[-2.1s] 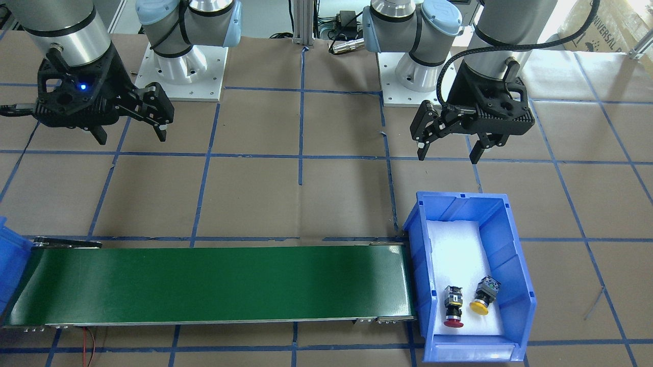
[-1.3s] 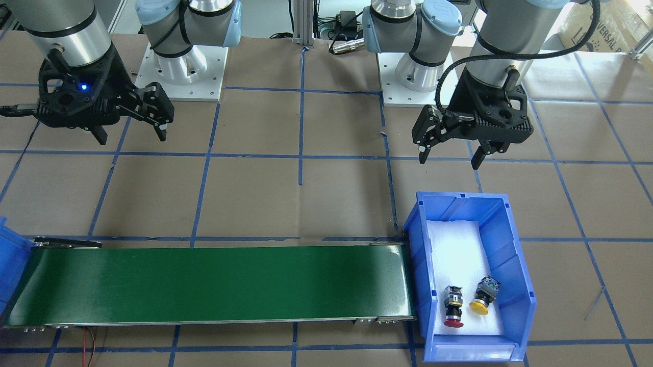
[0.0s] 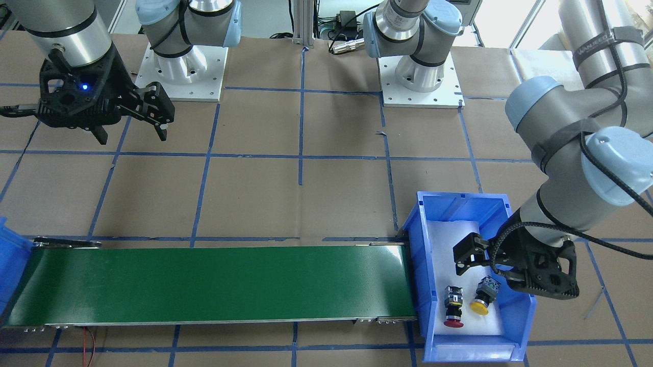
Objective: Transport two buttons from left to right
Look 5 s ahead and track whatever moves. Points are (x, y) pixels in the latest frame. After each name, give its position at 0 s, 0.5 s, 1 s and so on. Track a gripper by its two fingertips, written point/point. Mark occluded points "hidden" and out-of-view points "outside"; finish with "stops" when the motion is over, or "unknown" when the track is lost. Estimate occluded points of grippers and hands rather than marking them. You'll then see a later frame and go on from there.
red push button: (453, 307) (453, 307) (453, 307) (453, 307) (453, 307) (453, 307) (453, 307) (453, 307) (457, 307) (467, 269) (465, 245)
robot's left gripper: (505, 279)/(459, 271) (504, 295)/(460, 286) (494, 299)/(452, 290) (486, 296)/(448, 289) (479, 293)/(444, 286) (471, 293)/(439, 287) (469, 293)/(438, 287) (464, 293)/(442, 289) (461, 292)/(447, 289) (483, 257)/(466, 254) (466, 215)/(449, 213)

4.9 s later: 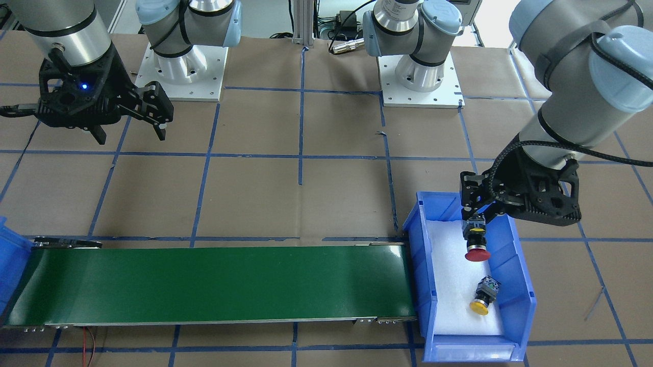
red push button: (475, 239) (434, 263) (394, 285) (374, 281) (365, 280) (358, 280) (351, 280) (345, 280) (338, 280) (332, 280) (325, 281)
robot's left gripper: (479, 220)/(461, 217) (427, 231)/(410, 230) (399, 265)/(382, 264) (394, 272)/(378, 270) (409, 272)/(378, 269) (466, 271)/(420, 266) (489, 274)/(445, 265) (499, 286)/(456, 267) (495, 292)/(463, 278) (493, 298)/(468, 287) (491, 301)/(467, 290)

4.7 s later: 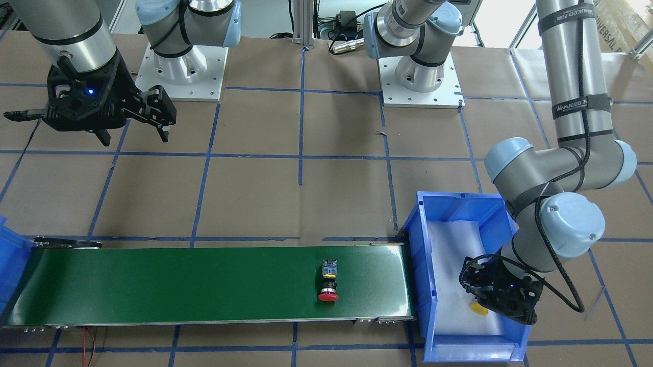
red push button: (329, 280) (322, 281) (316, 281) (310, 281) (304, 281) (297, 281) (290, 281) (284, 281) (277, 282) (271, 282) (265, 282)
robot's right gripper: (165, 139)/(112, 143) (165, 139)/(112, 142) (165, 138)/(112, 142) (167, 138)/(115, 143) (170, 142)/(118, 143) (188, 168)/(138, 171) (223, 212)/(175, 218) (259, 237)/(214, 245) (277, 245)/(234, 254) (280, 255)/(237, 262) (279, 262)/(237, 267)

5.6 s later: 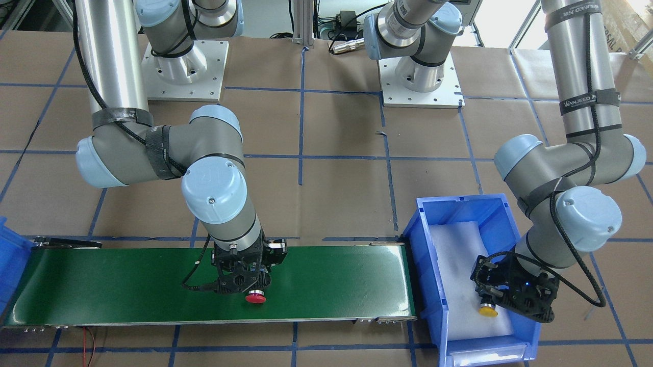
red push button: (257, 282) (192, 280) (121, 276) (41, 254) hidden hidden hidden hidden hidden hidden hidden
yellow push button: (490, 297) (490, 297) (490, 298) (490, 298) hidden hidden (493, 297) (486, 295) (476, 295) (470, 295) (468, 295)
robot's left gripper: (508, 302)/(479, 290) (504, 303)/(472, 290) (502, 306)/(473, 294) (499, 312)/(470, 300) (497, 312)/(468, 300) (494, 312)/(471, 303) (496, 310)/(477, 303) (489, 308)/(470, 299) (474, 308)/(454, 298) (470, 308)/(451, 299) (468, 308)/(449, 298)
robot's right gripper: (271, 266)/(247, 270) (245, 274)/(230, 279) (136, 257)/(117, 263) outside outside outside outside outside outside stops

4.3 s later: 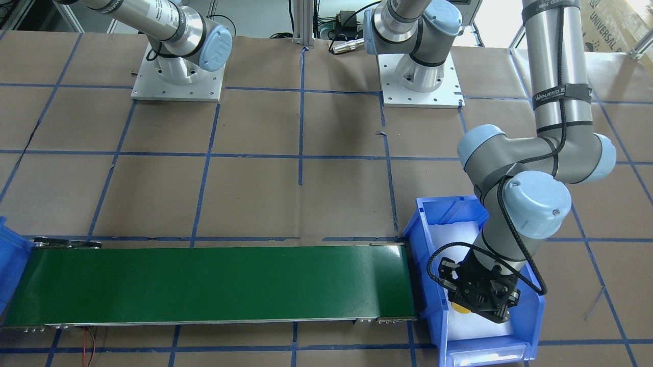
yellow push button: (470, 295) (469, 295) (467, 295) (476, 287) (488, 276) (459, 273) (422, 271) (385, 269) (365, 281) (359, 281) (352, 281)
robot's left gripper: (471, 308)/(452, 299) (469, 308)/(450, 298) (466, 307)/(448, 298) (468, 307)/(449, 298) (488, 293)/(466, 284) (480, 269)/(458, 260) (411, 276)/(392, 266) (375, 281)/(359, 271) (397, 284)/(362, 264) (447, 261)/(397, 239) (486, 179)/(433, 162)
robot's right gripper: outside outside outside outside outside outside (32, 265)/outside (110, 209)/(60, 219) (157, 147)/(108, 156) (171, 149)/(123, 157) (201, 201)/(155, 210)

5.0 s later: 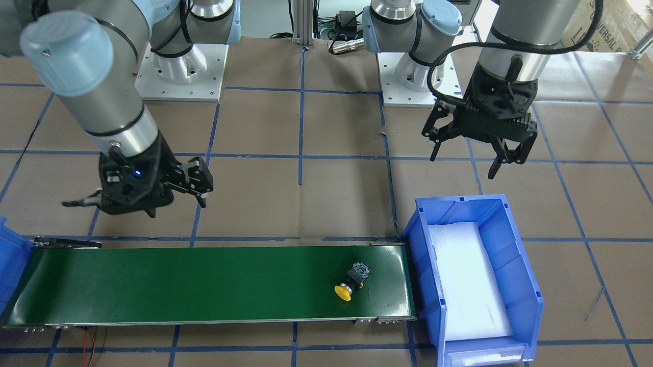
yellow push button: (352, 281) (346, 281) (340, 281) (333, 282) (327, 282) (320, 282) (313, 282) (307, 282) (300, 283) (295, 284) (292, 284)
robot's left gripper: (486, 178)/(434, 161) (503, 149)/(451, 136) (506, 148)/(454, 136) (511, 144)/(458, 133) (506, 139)/(455, 127) (502, 141)/(453, 127) (499, 146)/(449, 131) (492, 151)/(443, 135) (491, 150)/(443, 134) (490, 150)/(442, 134) (490, 144)/(441, 129)
robot's right gripper: (202, 202)/(156, 211) (267, 235)/(225, 250) (281, 238)/(240, 255) (284, 239)/(241, 248) (286, 243)/(244, 242) (286, 247)/(245, 245) (288, 257)/(251, 248) (290, 264)/(255, 253) (294, 268)/(259, 257) (299, 270)/(264, 259) (303, 276)/(269, 266)

